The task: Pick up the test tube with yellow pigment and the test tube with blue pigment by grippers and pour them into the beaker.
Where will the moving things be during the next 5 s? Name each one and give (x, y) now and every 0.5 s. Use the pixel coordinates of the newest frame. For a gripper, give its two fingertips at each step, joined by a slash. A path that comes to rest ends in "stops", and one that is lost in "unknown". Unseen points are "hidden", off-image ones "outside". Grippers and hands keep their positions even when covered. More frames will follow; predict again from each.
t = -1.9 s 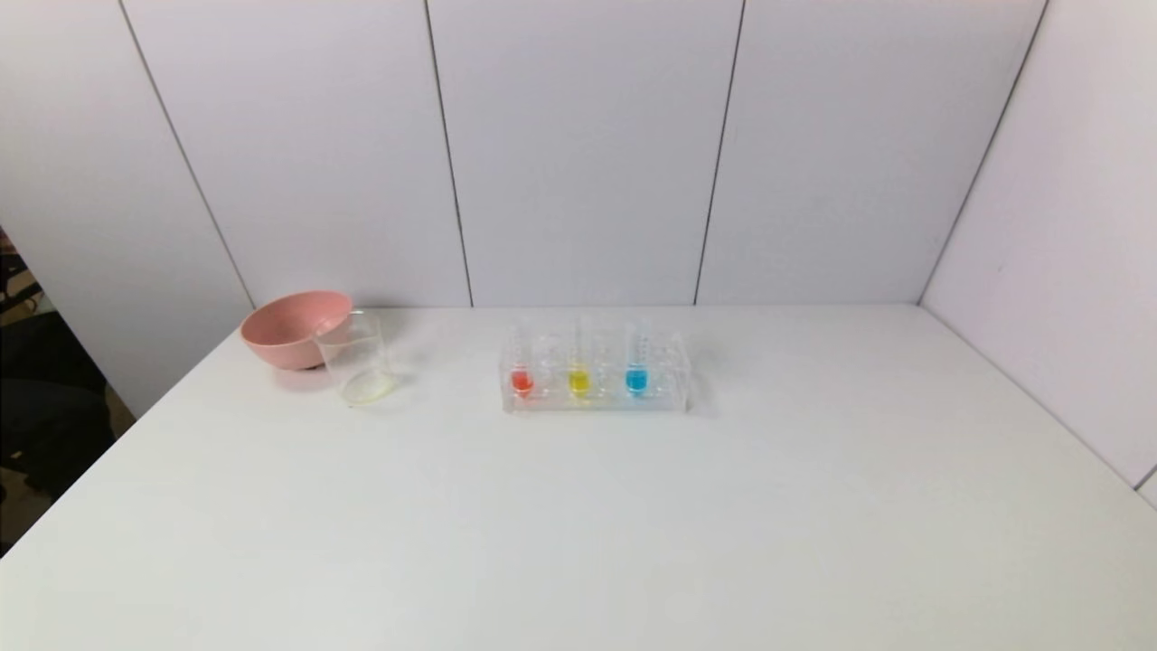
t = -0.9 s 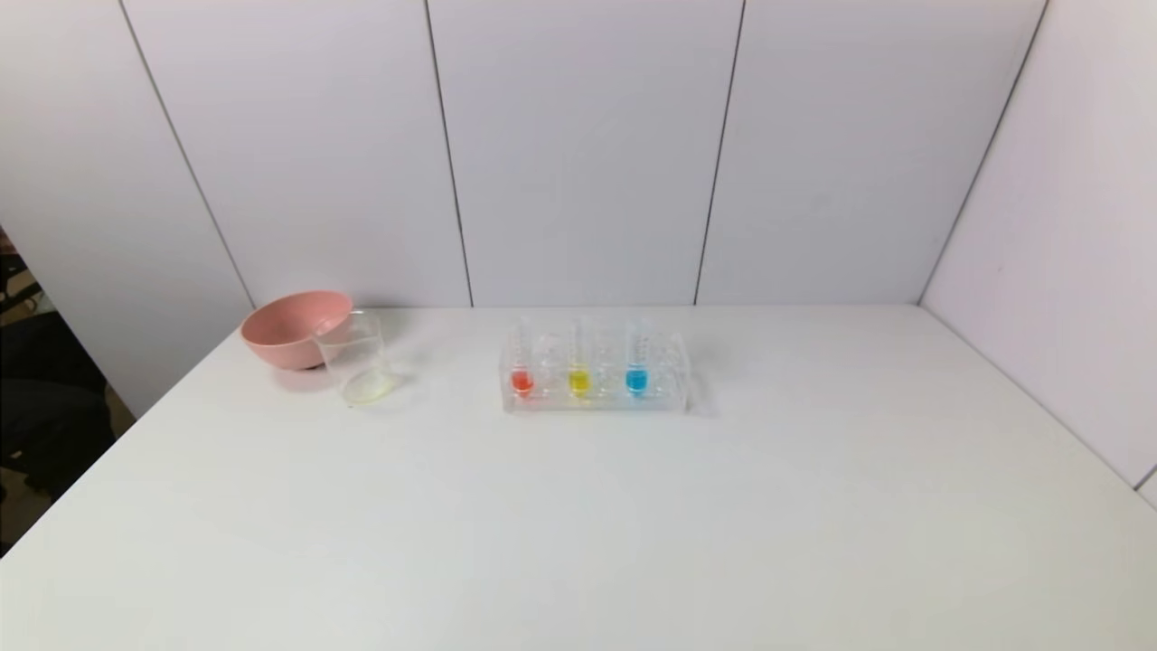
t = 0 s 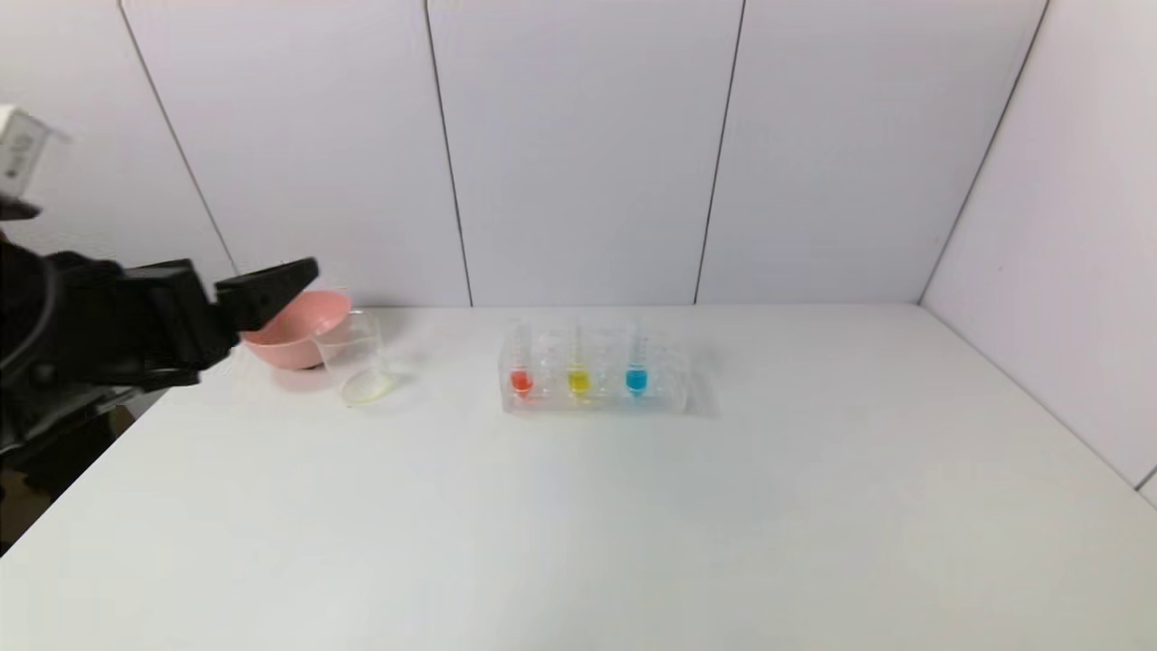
robot's left gripper: (168, 259)/(283, 253) (387, 270)/(492, 270) (484, 326)/(581, 329) (525, 354)/(612, 357) (528, 345)/(606, 344) (532, 345)/(608, 343) (531, 334)/(606, 331) (533, 328)/(607, 325) (536, 327)/(605, 324) (552, 329)/(588, 328) (562, 330)/(582, 330)

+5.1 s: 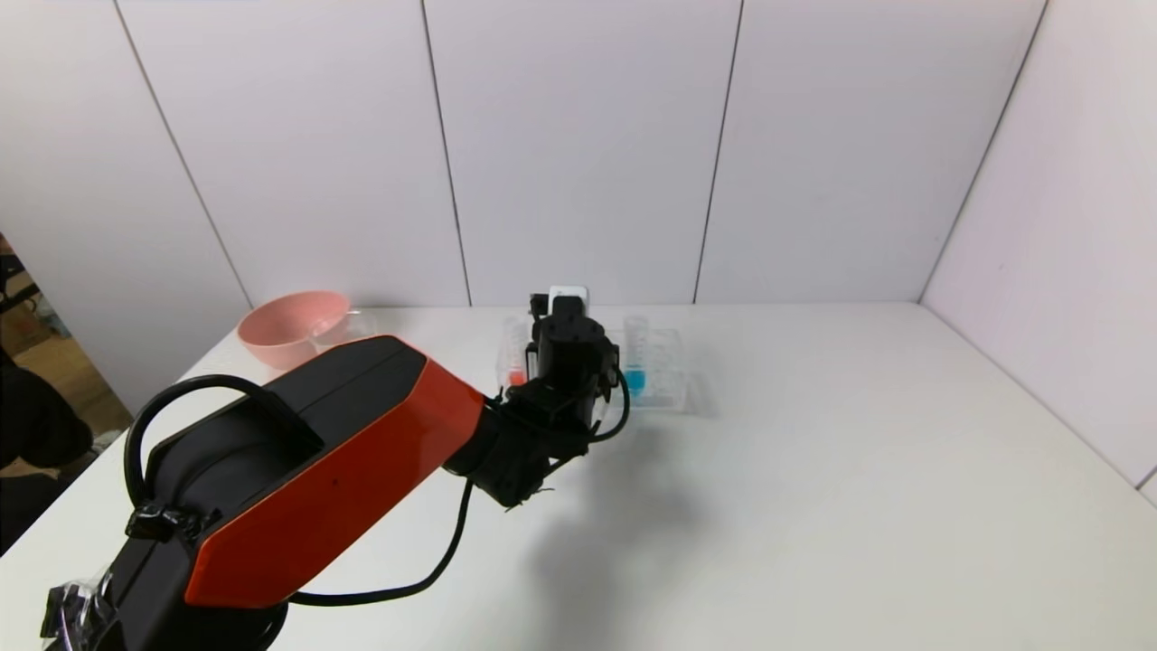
test tube with yellow pigment: hidden hidden hidden hidden (465, 230) (323, 219) (236, 243) (208, 258) (195, 272) (197, 287) (215, 284)
robot's left gripper: (562, 331)/(582, 330) (563, 320)/(584, 320) (569, 292)/(592, 292) (565, 254)/(589, 254) (464, 194)/(490, 193) (316, 183)/(342, 180) (228, 213)/(255, 208) (205, 227)/(231, 223) (194, 242)/(220, 241) (198, 260)/(223, 259) (224, 252)/(246, 254)

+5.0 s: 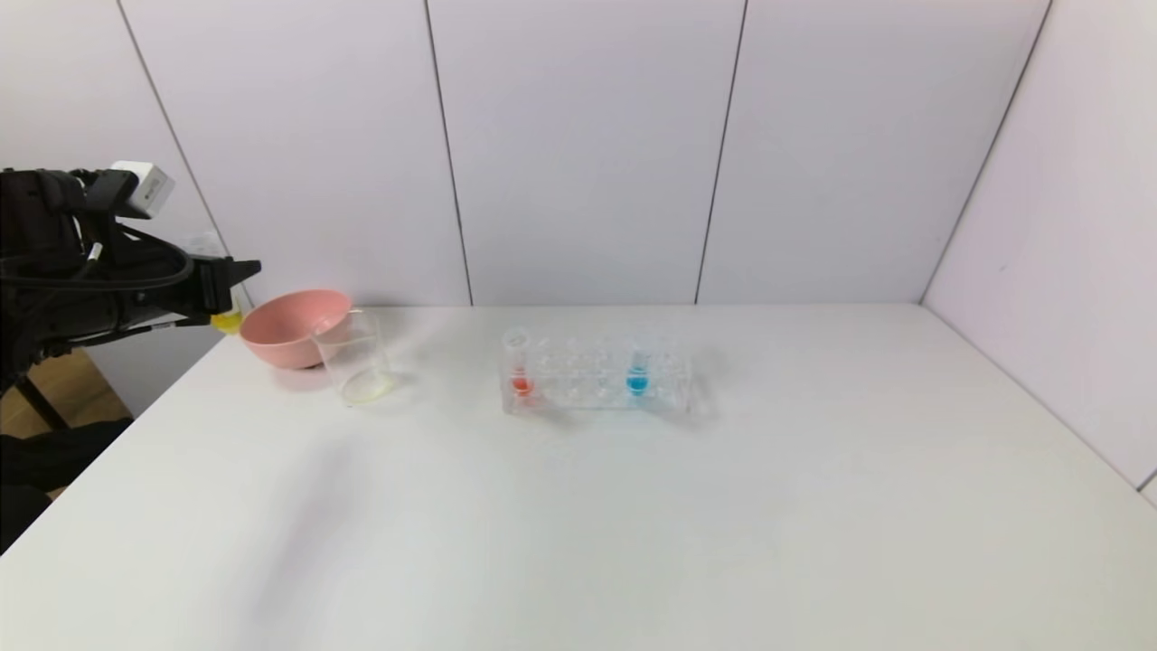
test tube with yellow pigment: (215, 284) (219, 244) (215, 269) (224, 281) (232, 293) (239, 306) (243, 315) (245, 316) (249, 318) stops
robot's left gripper: (224, 252)/(246, 254) (234, 215)/(253, 223) (242, 250)/(254, 264) (254, 265)/(260, 282) (263, 281)/(267, 299) (268, 293)/(272, 312) (267, 306)/(270, 324) (272, 306)/(275, 324) stops

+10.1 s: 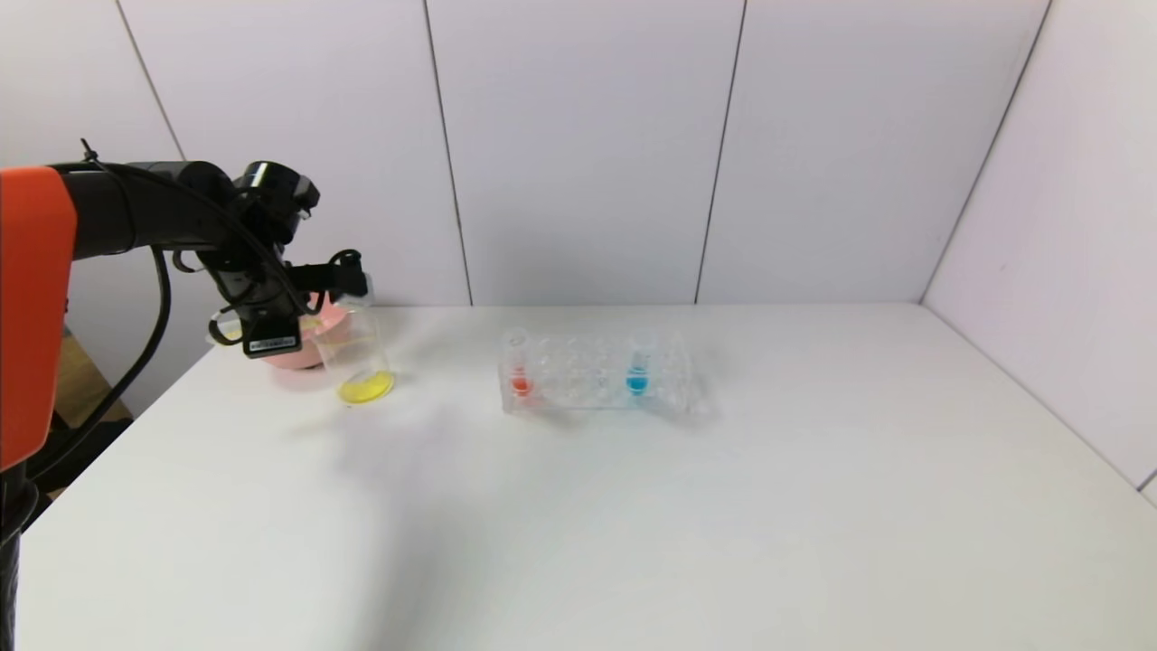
test tube with yellow pigment: (269, 327) (271, 327) (271, 327) (271, 327) (271, 327) (271, 327) (269, 327) (269, 327) (268, 325) (269, 322) (238, 308)
robot's left gripper: (282, 314)/(285, 334) (283, 314)/(285, 333) (280, 316)/(283, 335) (279, 316)/(281, 336) (279, 317)/(281, 337) (277, 316)/(279, 336) (275, 315)/(277, 335) (274, 314)/(276, 335) (271, 314)/(273, 335) (277, 306)/(284, 326) (266, 296)/(281, 307)

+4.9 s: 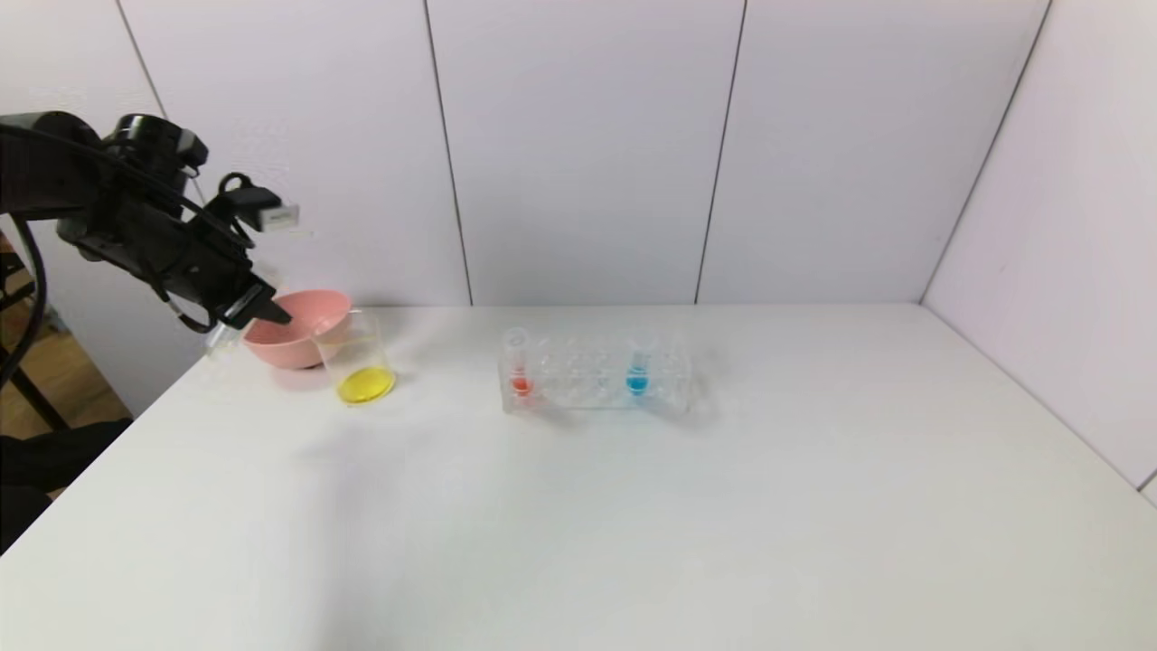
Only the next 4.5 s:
test tube with yellow pigment: (239, 315) (234, 265) (251, 250) (272, 278) (292, 323) (303, 332) (304, 333) (304, 333) hidden hidden
robot's left gripper: (268, 298)/(282, 310) (258, 250)/(271, 255) (270, 224)/(283, 228) (288, 259)/(301, 263) (280, 255)/(312, 264) (240, 217)/(297, 229) (171, 123)/(258, 134) (128, 129)/(255, 137) (135, 229)/(278, 245) (215, 274)/(339, 251)

